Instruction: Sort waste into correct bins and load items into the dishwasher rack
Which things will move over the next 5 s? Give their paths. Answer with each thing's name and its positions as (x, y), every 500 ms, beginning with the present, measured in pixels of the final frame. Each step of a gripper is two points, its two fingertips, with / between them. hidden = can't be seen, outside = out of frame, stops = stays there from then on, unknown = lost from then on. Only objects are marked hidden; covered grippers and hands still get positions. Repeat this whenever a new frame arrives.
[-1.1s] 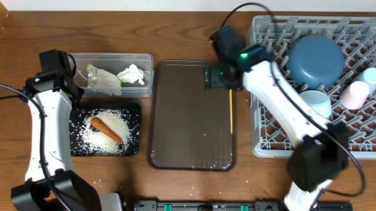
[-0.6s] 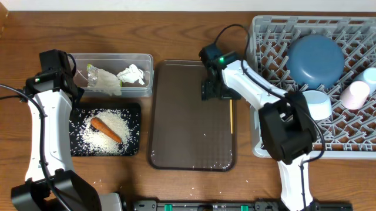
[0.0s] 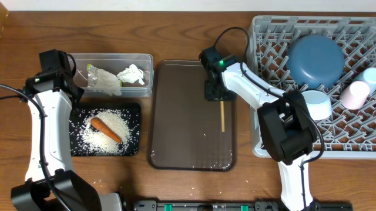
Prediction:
wooden chopstick: (222, 96) (222, 98) (241, 85) (260, 73) hidden hidden hidden hidden hidden hidden hidden
robot's right gripper: (215, 98)/(222, 98) (219, 97)/(219, 97) (277, 47)/(277, 47) (260, 63)/(274, 64) (261, 71)/(292, 75) (273, 111)/(306, 117) (278, 123)/(308, 135) (278, 126)/(309, 139) (267, 115)/(295, 117) (265, 121)/(292, 119) (265, 123)/(297, 118)

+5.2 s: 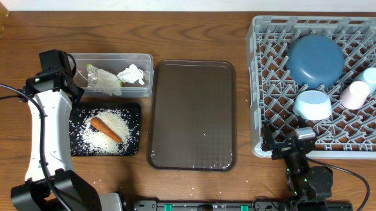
robot's left gripper: (51, 128)/(66, 101) (51, 128)/(66, 101) (52, 129)/(67, 102) (63, 143)/(78, 114) (95, 133)/(119, 117) (103, 128)/(128, 119) (100, 124)/(127, 118) (104, 122)/(132, 118) stops

